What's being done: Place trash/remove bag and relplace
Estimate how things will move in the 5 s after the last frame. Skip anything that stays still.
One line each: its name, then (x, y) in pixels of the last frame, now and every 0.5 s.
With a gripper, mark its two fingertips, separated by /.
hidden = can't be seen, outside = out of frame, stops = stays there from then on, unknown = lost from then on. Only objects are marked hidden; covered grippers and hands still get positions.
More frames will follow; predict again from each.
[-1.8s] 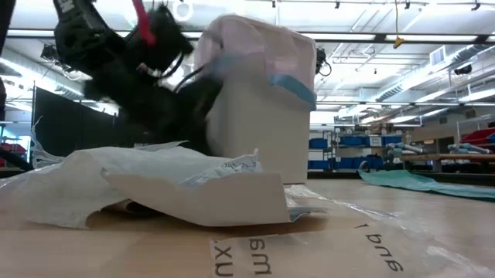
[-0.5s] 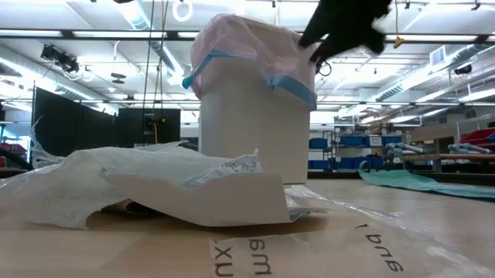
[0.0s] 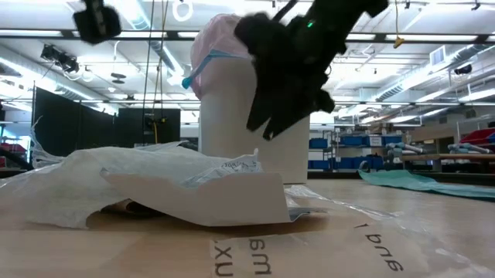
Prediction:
white paper towel: (116, 182) (116, 182) (116, 182) (116, 182) (116, 182) (116, 182) (116, 182) (136, 181) (252, 179) (387, 181) (387, 181)
torn white paperboard: (207, 196) (207, 196) (207, 196) (207, 196) (207, 196) (207, 196) (207, 196) (225, 197) (325, 201) (444, 200) (444, 200)
large clear plastic film: (27, 178) (27, 178) (27, 178) (27, 178) (27, 178) (27, 178) (26, 178) (47, 180) (178, 184) (302, 179) (302, 181)
torn clear plastic wrap: (45, 153) (45, 153) (45, 153) (45, 153) (45, 153) (45, 153) (41, 154) (46, 158) (168, 158) (288, 156) (285, 160)
silver and black foil wrapper: hidden hidden hidden hidden hidden hidden hidden hidden (85, 199) (207, 208) (206, 208)
brown cardboard piece: (128, 202) (128, 202) (128, 202) (128, 202) (128, 202) (128, 202) (128, 202) (142, 203) (231, 203) (353, 199) (353, 199)
clear plastic bag with printed text: (333, 246) (333, 246) (333, 246) (333, 246) (333, 246) (333, 246) (333, 246) (335, 246) (352, 246) (373, 250) (373, 250)
robot's left gripper: outside (115, 37)/(115, 37) (115, 42)/(115, 42) (125, 46)/(125, 46) (126, 48)/(125, 47) (84, 94)/(84, 93) outside outside (172, 205)/(172, 205) (276, 133)/(276, 133) (110, 169)/(110, 169)
robot's right gripper: (245, 112)/(260, 122) (253, 177)/(268, 180) (277, 101)/(278, 101) outside (264, 15)/(267, 18) outside outside outside outside outside outside

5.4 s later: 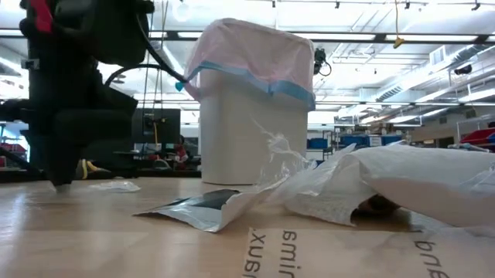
silver and black foil wrapper: (206, 208) (206, 208) (206, 208) (206, 208) (206, 208) (206, 208) (206, 208) (205, 208) (203, 208) (201, 209) (190, 212)
small clear plastic scrap: (97, 187) (161, 191) (170, 192) (170, 192) (170, 192) (170, 192) (172, 192) (167, 193) (162, 193) (162, 193) (165, 174)
robot's left gripper: (62, 191)/(62, 191) (171, 189)/(171, 189) (290, 32)/(290, 32) outside outside outside (109, 1)/(109, 1) (111, 2)/(111, 2) (112, 3)/(112, 3) (111, 4)/(111, 4) (110, 8)/(109, 7)
robot's right gripper: outside outside outside outside (180, 56)/(196, 79) (166, 146)/(185, 158) (205, 188)/(206, 188) (188, 36)/(188, 36) (172, 42)/(181, 60) (165, 157)/(179, 164) (202, 186)/(203, 186)

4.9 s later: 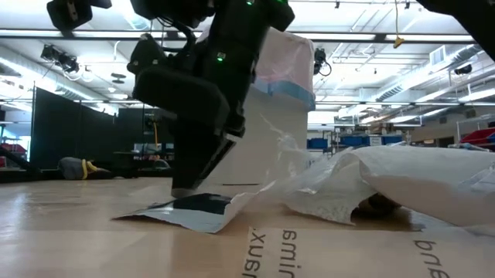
torn clear plastic wrap: (291, 157) (295, 157) (292, 157) (291, 157) (291, 157) (291, 157) (258, 169) (243, 170) (238, 168) stops
small clear plastic scrap: (162, 192) (173, 104) hidden hidden hidden hidden hidden hidden hidden hidden hidden
robot's left gripper: (110, 7)/(110, 6) (113, 11)/(113, 10) (117, 13)/(117, 13) (120, 11)/(120, 10) (123, 13)/(123, 12) (126, 21)/(126, 21) stops
robot's right gripper: (190, 184)/(195, 183) (179, 72)/(179, 72) outside (248, 17)/(251, 20) outside (279, 70)/(284, 91) (278, 135)/(282, 140) (242, 57)/(242, 57) (243, 59)/(248, 77) (235, 102)/(245, 119) (240, 123)/(249, 135)

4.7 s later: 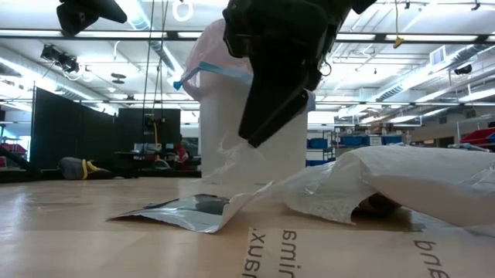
large clear plastic film: (302, 185) (302, 185) (302, 185) (302, 185) (302, 185) (302, 185) (302, 185) (302, 185) (302, 185) (295, 188) (275, 158)
torn clear plastic wrap: (238, 168) (238, 169) (234, 173) (222, 152) (209, 110) hidden hidden hidden hidden hidden hidden
silver and black foil wrapper: (188, 212) (188, 212) (188, 212) (188, 212) (188, 212) (188, 212) (188, 212) (188, 212) (188, 212) (178, 213) (168, 215)
robot's right gripper: (235, 111)/(245, 126) (236, 124)/(246, 136) (235, 135)/(244, 144) (240, 154)/(241, 154) outside outside (254, 24)/(257, 32) outside (346, 36)/(342, 55) (354, 144)/(357, 159) (313, 103)/(313, 103)

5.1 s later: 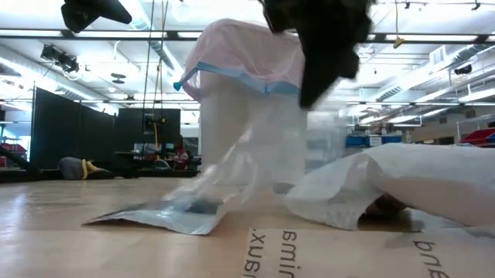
white paper towel: (388, 181) (385, 180) (385, 180) (385, 180) (385, 180) (388, 175) (360, 131) (320, 77) hidden hidden hidden
large clear plastic film: (271, 151) (261, 47) (257, 19) hidden hidden hidden hidden hidden hidden hidden hidden
robot's right gripper: (298, 79)/(298, 79) outside outside (251, 0)/(257, 9) outside/(312, 21) (399, 134)/(397, 149) (396, 126)/(396, 127) outside outside (263, 25)/(263, 25) (261, 34)/(264, 38)

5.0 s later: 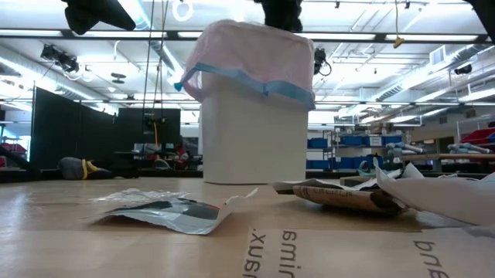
brown cardboard piece: (350, 198) (350, 198) (350, 198) (350, 198) (350, 198) (352, 198) (351, 200) (352, 207) (348, 208) (319, 198) (294, 189)
black and white paper scrap: (342, 185) (342, 185) (342, 185) (342, 185) (342, 185) (345, 181) (342, 184) (344, 192) (332, 187) hidden hidden
robot's right gripper: (261, 34)/(264, 38) outside (305, 24)/(311, 50) (303, 123)/(315, 144) (276, 167)/(290, 185) (296, 160)/(296, 160) (314, 112)/(315, 132) (324, 159)/(326, 178) (321, 165)/(321, 165) (246, 17)/(246, 17) outside

